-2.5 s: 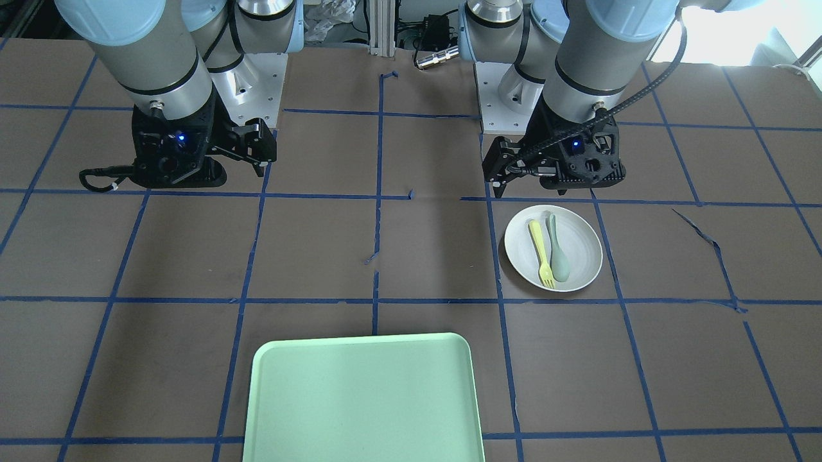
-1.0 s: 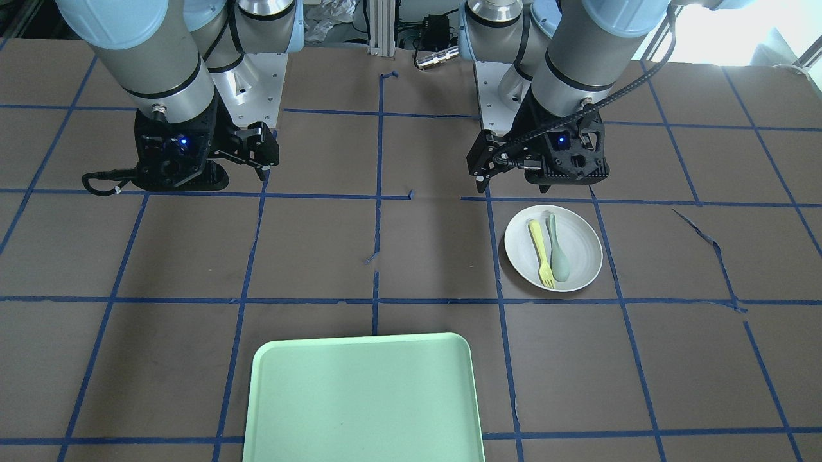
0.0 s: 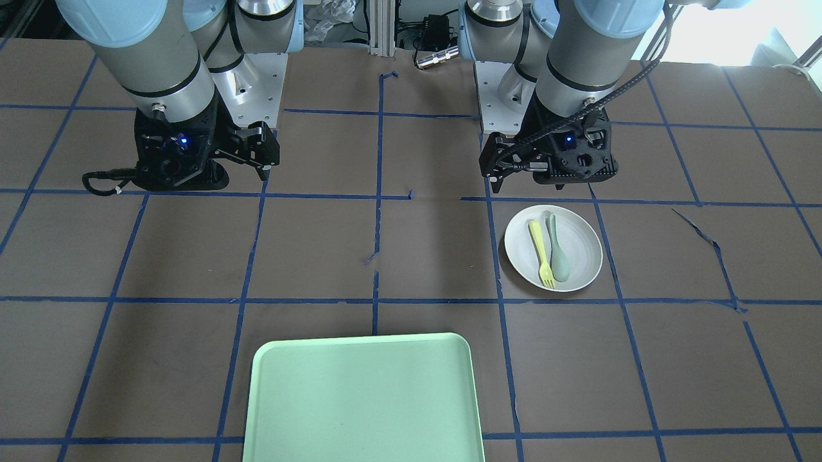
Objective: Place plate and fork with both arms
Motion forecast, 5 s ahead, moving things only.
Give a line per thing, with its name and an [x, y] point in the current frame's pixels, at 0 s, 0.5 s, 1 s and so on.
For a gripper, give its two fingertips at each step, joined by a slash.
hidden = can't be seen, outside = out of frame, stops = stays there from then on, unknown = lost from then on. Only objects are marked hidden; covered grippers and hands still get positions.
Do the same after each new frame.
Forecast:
white round plate: [554, 248] [554, 248] [554, 248] [554, 248] [554, 248] [554, 248] [554, 248] [555, 248] [557, 258] [558, 270] [551, 287]
yellow plastic fork: [541, 253] [541, 253] [541, 253] [541, 253] [541, 253] [541, 253] [542, 254] [543, 254] [544, 265] [545, 278] [537, 296]
pale green spoon: [557, 248] [557, 248] [557, 248] [557, 248] [557, 248] [558, 248] [558, 248] [559, 248] [560, 257] [561, 268] [554, 285]
robot's left gripper: [553, 186]/[496, 190] [563, 185]/[506, 190] [607, 207]/[553, 209] [653, 224]/[606, 225] [651, 242]/[609, 242] [626, 247]/[589, 246] [611, 247]/[580, 246] [599, 249]/[586, 249] [601, 256]/[597, 255] [608, 262]/[606, 262] [600, 279]/[598, 278]
robot's right gripper: [263, 175]/[198, 176] [263, 175]/[198, 177] [261, 175]/[197, 177] [262, 176]/[198, 177] [266, 177]/[203, 179] [279, 178]/[217, 181] stops

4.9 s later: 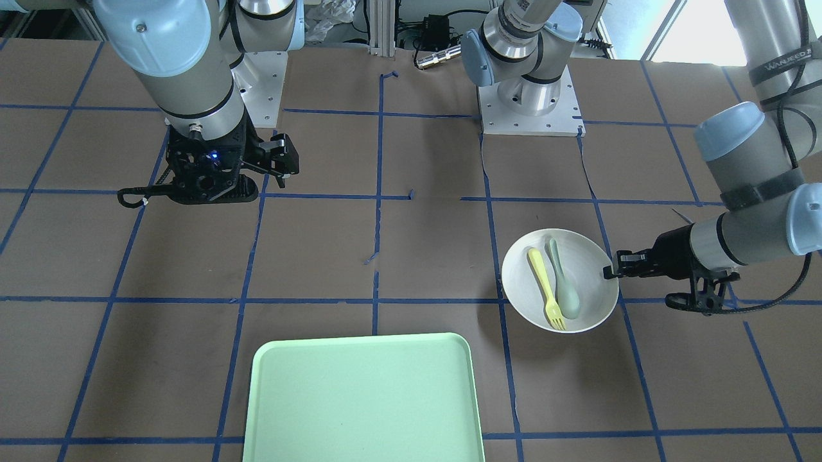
white round plate: [560, 280] [502, 328] [444, 376] [399, 411] [388, 408] [376, 406] stops
yellow plastic fork: [546, 289] [488, 338] [430, 386] [385, 421] [374, 418] [363, 415] stops
pale green spoon: [563, 277] [506, 325] [449, 372] [404, 406] [393, 403] [383, 400] stops
robot's left gripper: [604, 274]/[602, 274] [549, 313]/[547, 312] [488, 371]/[486, 371] [454, 407]/[451, 407] [434, 404]/[432, 404] [426, 402]/[423, 402] [468, 394]/[428, 389] [548, 312]/[491, 312] [573, 238]/[517, 240] [570, 226]/[515, 229] [569, 225]/[514, 227]
robot's right gripper: [280, 182]/[218, 184] [279, 182]/[217, 185] [278, 182]/[216, 184] [279, 182]/[217, 184] [279, 184]/[217, 187] [279, 187]/[216, 189] [279, 212]/[214, 215] [288, 271]/[223, 276] [322, 334]/[266, 343] [342, 381]/[304, 389] [346, 398]/[320, 403]

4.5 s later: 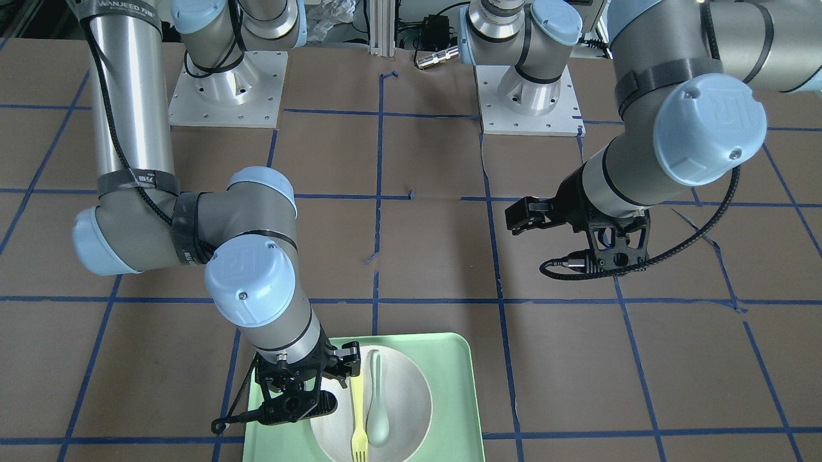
yellow plastic fork: [358, 413] [358, 413] [358, 413] [358, 413] [358, 413] [356, 414] [354, 416] [347, 417] [320, 417] [292, 417] [276, 417]
robot's right gripper: [342, 382]/[305, 389] [346, 398]/[320, 403] [359, 400]/[333, 405] [366, 398]/[342, 403] [368, 397]/[346, 401] [363, 397]/[352, 399] [362, 395]/[352, 397] [353, 388]/[342, 390] [285, 402]/[273, 403] stops

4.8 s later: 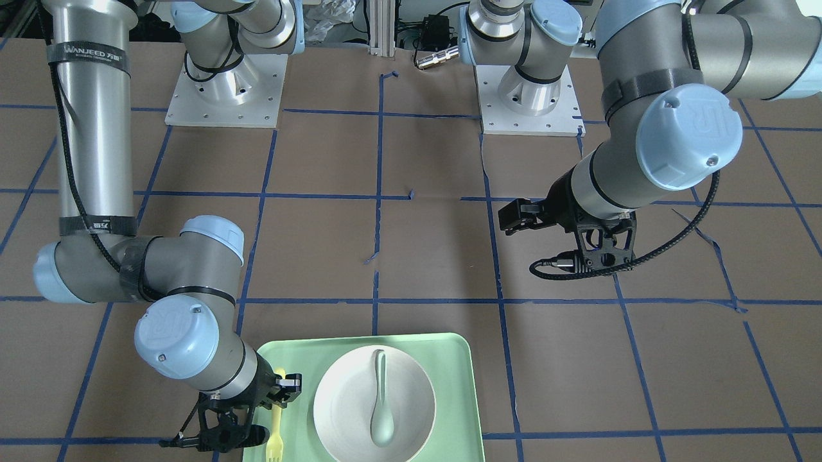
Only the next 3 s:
robot's left gripper: [562, 226]/[509, 229] [560, 226]/[506, 228] [561, 225]/[507, 228] [563, 223]/[508, 226] [567, 223]/[510, 228] [559, 213]/[500, 219] [560, 212]/[500, 213]
robot's right gripper: [282, 403]/[271, 404] [283, 402]/[272, 403] [293, 391]/[252, 395] [265, 314]/[203, 318] [242, 215]/[174, 216] [262, 191]/[194, 190] [266, 191]/[198, 190]

